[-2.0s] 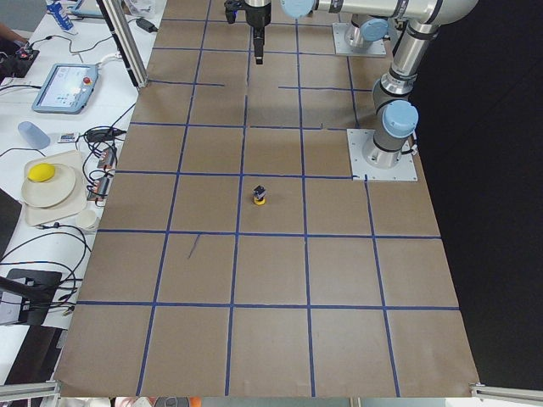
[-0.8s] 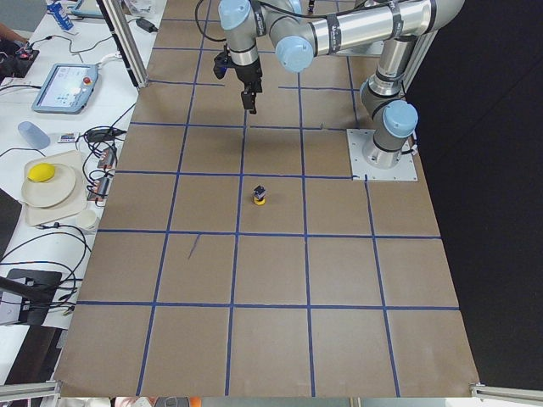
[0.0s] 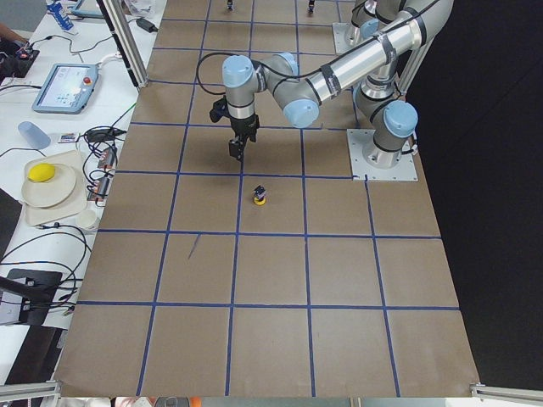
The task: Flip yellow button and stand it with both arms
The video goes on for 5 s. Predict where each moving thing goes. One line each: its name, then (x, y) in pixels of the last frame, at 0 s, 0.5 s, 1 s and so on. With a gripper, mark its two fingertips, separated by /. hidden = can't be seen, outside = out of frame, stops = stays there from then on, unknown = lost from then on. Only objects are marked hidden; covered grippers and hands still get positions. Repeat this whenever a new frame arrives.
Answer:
yellow push button with black body: (260, 195) (260, 195) (260, 195) (260, 195) (254, 167) (247, 137) hidden hidden hidden hidden hidden
robot's left gripper: (241, 176)/(254, 159) (248, 195)/(262, 177) (252, 203)/(266, 186) (255, 203)/(267, 187) (256, 197)/(263, 189) (247, 155)/(253, 147) (244, 84)/(249, 74) (254, 34)/(256, 21) (265, 5)/outside outside outside

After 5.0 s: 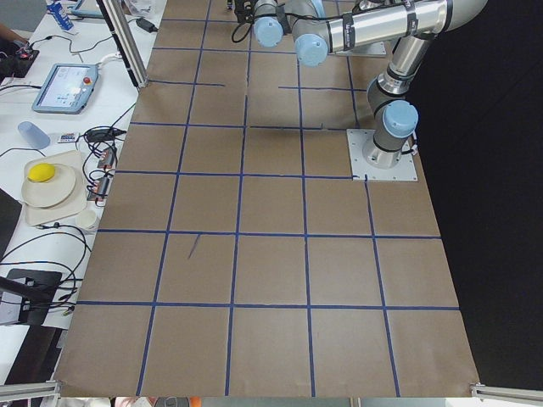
robot's left gripper: outside outside outside outside outside outside (264, 3)/outside (264, 37)/(263, 9) (260, 79)/(262, 56) (256, 96)/(260, 77) (256, 95)/(258, 78)
robot's right gripper: outside outside outside outside outside outside outside outside (269, 0)/outside (272, 8)/(268, 6) (270, 8)/(264, 7)

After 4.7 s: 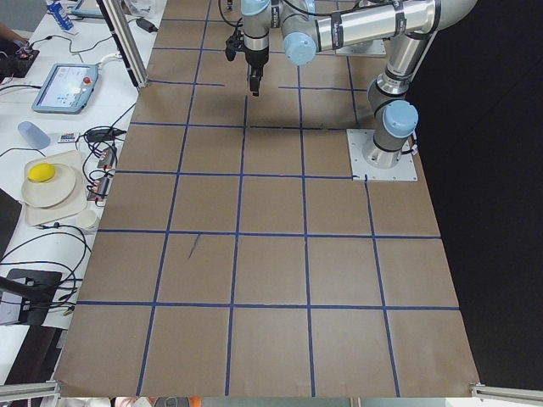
robot's left gripper: (256, 96)/(259, 79) (255, 94)/(257, 77) (253, 89)/(254, 72) (253, 78)/(256, 62) (255, 78)/(258, 61) (254, 79)/(257, 63) (253, 80)/(256, 64) (253, 81)/(255, 64) (252, 79)/(255, 63) (252, 67)/(255, 50) (253, 66)/(256, 48)
robot's right gripper: (271, 11)/(266, 8) (271, 3)/(264, 2) outside outside outside outside outside outside outside outside outside

